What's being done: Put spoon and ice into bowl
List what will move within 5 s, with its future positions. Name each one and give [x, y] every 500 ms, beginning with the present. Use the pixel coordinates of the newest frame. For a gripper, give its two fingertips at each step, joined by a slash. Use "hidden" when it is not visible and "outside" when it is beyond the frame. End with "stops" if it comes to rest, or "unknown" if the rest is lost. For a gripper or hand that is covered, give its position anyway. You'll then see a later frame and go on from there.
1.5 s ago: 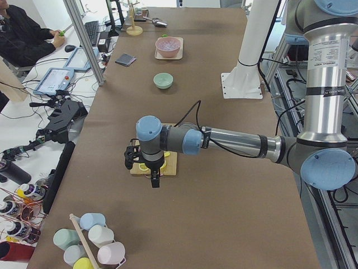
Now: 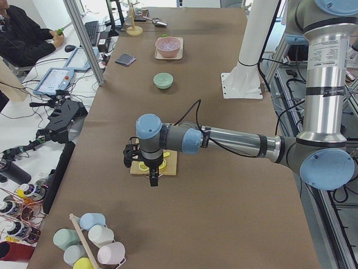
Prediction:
left gripper: [154, 187]/[154, 183] [152, 185]/[152, 182] [144, 173]/[145, 170] [135, 160]/[137, 157] [140, 143]/[140, 141] [144, 128]/[145, 126] [156, 127]/[156, 125] [158, 130]/[158, 128] [159, 133]/[160, 130] stops

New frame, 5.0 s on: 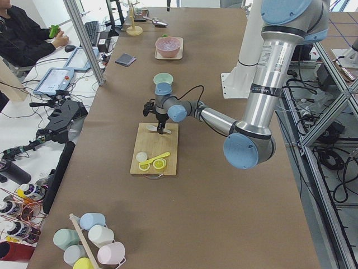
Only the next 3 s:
white spoon: [158, 129] [158, 129] [157, 126] [154, 118] [152, 109] [150, 104] [149, 103]
left gripper: [161, 134]/[161, 131] [161, 133]/[161, 130] [160, 129]/[161, 127] [158, 120]/[159, 119] [156, 112]/[156, 111] [154, 107]/[155, 105] [154, 106]/[154, 105]
right gripper: [168, 11]/[168, 10] [168, 12]/[168, 10] [167, 14]/[167, 13] [168, 20]/[168, 19] [168, 27]/[168, 26] [168, 34]/[168, 33] [166, 43]/[166, 41]

